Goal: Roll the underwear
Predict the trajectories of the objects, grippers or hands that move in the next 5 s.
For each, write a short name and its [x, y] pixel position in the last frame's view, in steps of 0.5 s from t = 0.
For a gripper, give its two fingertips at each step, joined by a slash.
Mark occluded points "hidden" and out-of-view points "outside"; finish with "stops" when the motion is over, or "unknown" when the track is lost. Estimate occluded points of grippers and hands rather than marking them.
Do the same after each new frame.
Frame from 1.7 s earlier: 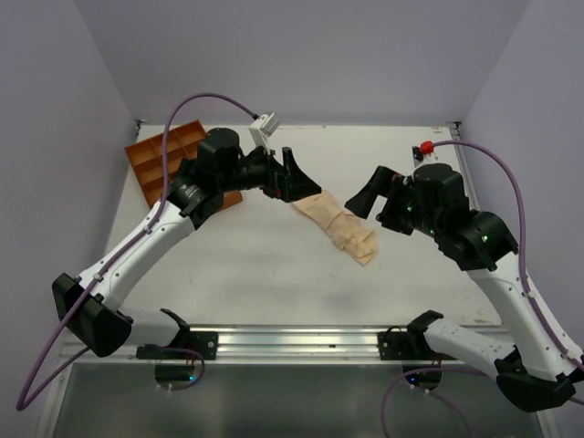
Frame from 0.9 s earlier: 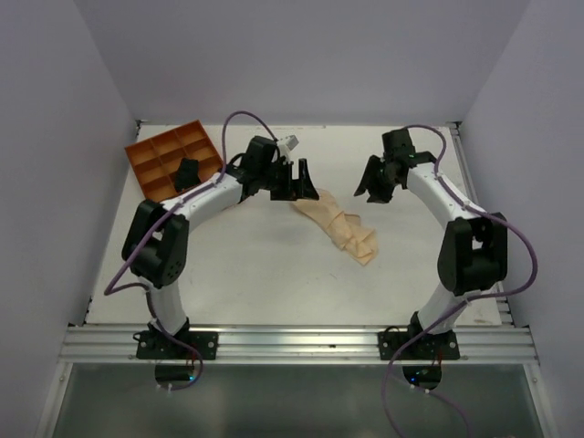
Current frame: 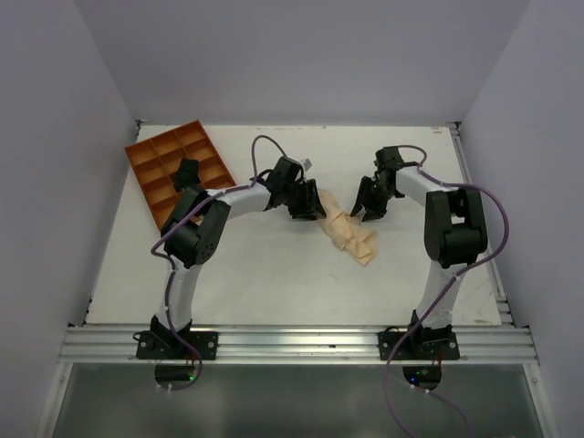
beige underwear: [339, 225] [329, 229] [322, 255] [323, 255] [324, 255] [328, 249] [339, 229] [328, 248] [332, 233] [341, 199] [339, 198]
robot's left gripper: [316, 217]/[326, 215] [289, 236]/[289, 236] [250, 253]/[271, 254] [268, 220]/[286, 222] [283, 216]/[291, 217] [288, 204]/[288, 204] [274, 180]/[274, 180] [269, 200]/[269, 200] [287, 210]/[287, 210] [302, 146]/[302, 146] [287, 165]/[287, 165]
robot's right gripper: [352, 215]/[363, 219] [363, 224]/[363, 224] [372, 246]/[372, 246] [372, 245]/[372, 245] [371, 244]/[371, 244] [381, 209]/[381, 209] [398, 204]/[398, 204] [399, 217]/[399, 217] [381, 229]/[381, 229] [383, 144]/[383, 144] [390, 163]/[390, 163]

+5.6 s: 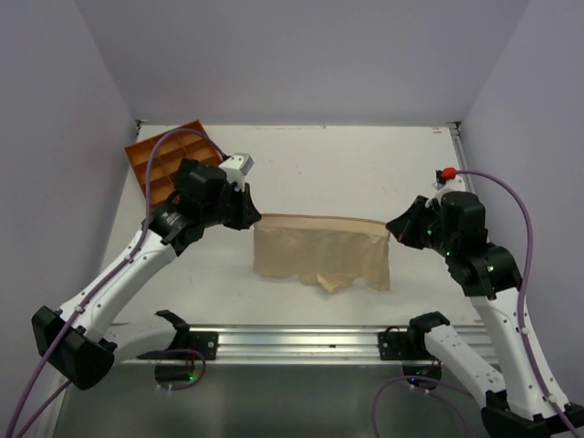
beige underwear: [322, 250] [323, 245] [325, 241] [327, 239] [329, 237] [329, 237] [329, 237] [334, 228] stops
robot's left gripper: [259, 215]/[259, 215] [299, 191]/[299, 191] [296, 186]/[311, 190] [276, 210]/[293, 215] [268, 195]/[286, 199] [264, 201]/[282, 205] [272, 230]/[288, 233] [283, 213]/[297, 215] [296, 201]/[313, 206] [338, 256]/[353, 265] [354, 267]/[369, 278]
robot's right gripper: [389, 223]/[389, 223] [376, 226]/[376, 226] [386, 207]/[397, 213] [374, 256]/[383, 259] [360, 283]/[363, 284] [326, 283]/[333, 284] [369, 225]/[383, 231] [391, 217]/[403, 225] [386, 226]/[395, 233] [389, 233]/[394, 237] [389, 235]/[389, 235]

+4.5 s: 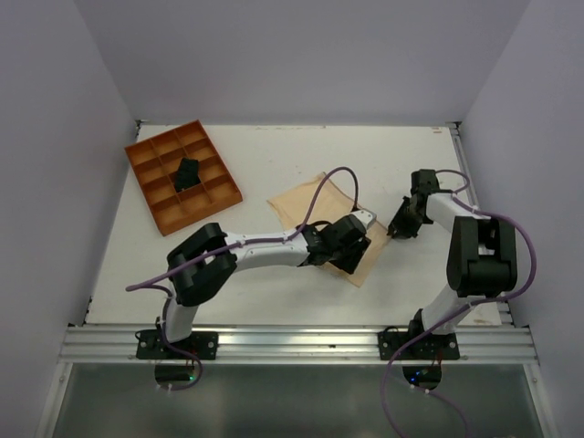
beige underwear: [333, 227] [331, 228] [329, 229] [345, 235] [362, 242] [364, 248] [367, 254] [361, 243] [352, 229] [379, 237] [384, 235]
robot's left gripper: [342, 255]/[356, 265] [354, 270]/[369, 281] [356, 277]/[362, 281] [368, 285]/[368, 285] [384, 295]/[384, 295] [360, 279]/[360, 279] [346, 262]/[346, 262] [338, 228]/[338, 228] [342, 227]/[342, 227] [380, 255]/[380, 255] [372, 242]/[372, 242]
robot's right gripper: [389, 234]/[393, 236] [389, 235]/[389, 235] [388, 236]/[388, 236] [408, 234]/[408, 234] [437, 247]/[437, 247] [432, 251]/[432, 251] [409, 232]/[409, 232] [402, 209]/[402, 209] [410, 198]/[410, 198] [448, 223]/[448, 223] [443, 210]/[443, 210]

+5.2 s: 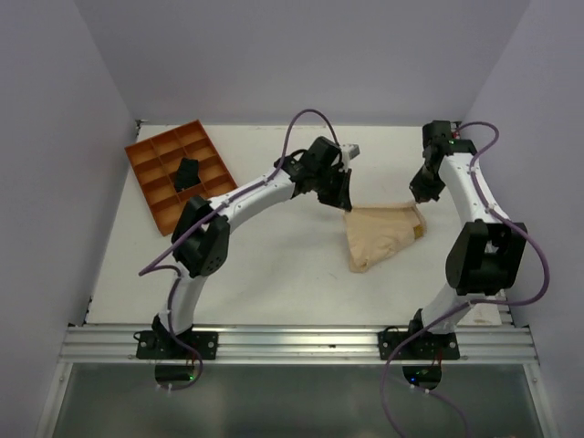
beige underwear: [381, 233] [377, 233] [380, 224] [387, 227] [394, 237] [393, 252] [390, 252] [389, 243] [382, 229] [375, 221] [371, 219]
robot's left gripper: [351, 210]/[351, 210] [340, 218]/[340, 218] [345, 206]/[345, 206] [367, 243]/[367, 243] [367, 260]/[367, 260] [371, 288]/[371, 288] [371, 258]/[371, 258] [360, 233]/[360, 233] [353, 216]/[355, 217] [336, 184]/[347, 187] [329, 206]/[338, 208]
robot's right gripper: [421, 201]/[421, 201] [402, 200]/[402, 200] [408, 184]/[408, 184] [449, 222]/[449, 222] [459, 247]/[459, 247] [455, 262]/[455, 262] [451, 257]/[451, 257] [432, 227]/[432, 227] [419, 209]/[419, 209] [404, 197]/[404, 197] [388, 182]/[388, 182]

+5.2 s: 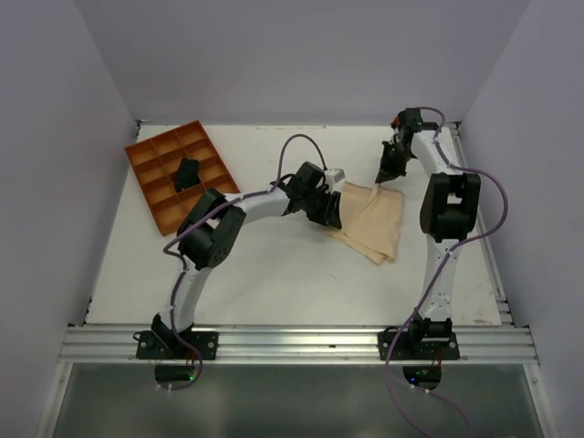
beige underwear: [370, 219] [370, 227] [370, 235] [370, 241] [370, 241] [370, 240] [370, 242] stops
robot's left gripper: [333, 226]/[341, 228] [314, 228]/[324, 231] [309, 211]/[318, 210] [318, 228]/[327, 226] [320, 224]/[328, 222] [328, 222]/[328, 222] [330, 220]/[330, 220] [329, 220]/[329, 220] [322, 226]/[325, 225] [320, 227]/[323, 226] [316, 225]/[320, 224]
robot's right gripper: [377, 182]/[377, 182] [345, 209]/[349, 209] [343, 210]/[353, 209] [341, 207]/[350, 205] [345, 210]/[348, 209] [346, 208]/[346, 208] [341, 216]/[341, 216] [332, 221]/[333, 221] [330, 222]/[334, 222] [328, 226]/[333, 227] [327, 220]/[331, 221]

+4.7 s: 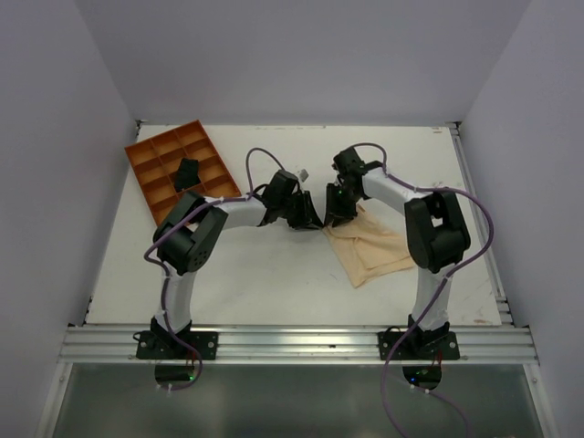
robot's left gripper: [318, 226]/[322, 225] [317, 224]/[320, 223] [318, 226]/[319, 226] [319, 228]/[320, 228] [321, 229]/[322, 228] [318, 227]/[320, 227] [321, 220]/[323, 219] [334, 219]/[336, 218] [334, 232]/[336, 231] stops
robot's right gripper: [325, 224]/[332, 225] [332, 220]/[333, 220] [336, 226]/[336, 226] [337, 229]/[337, 229] [332, 229]/[332, 229] [330, 231]/[330, 231] [330, 221]/[330, 221] [352, 230]/[356, 231] [362, 258]/[369, 258] [363, 262]/[370, 262] [366, 263]/[366, 263]

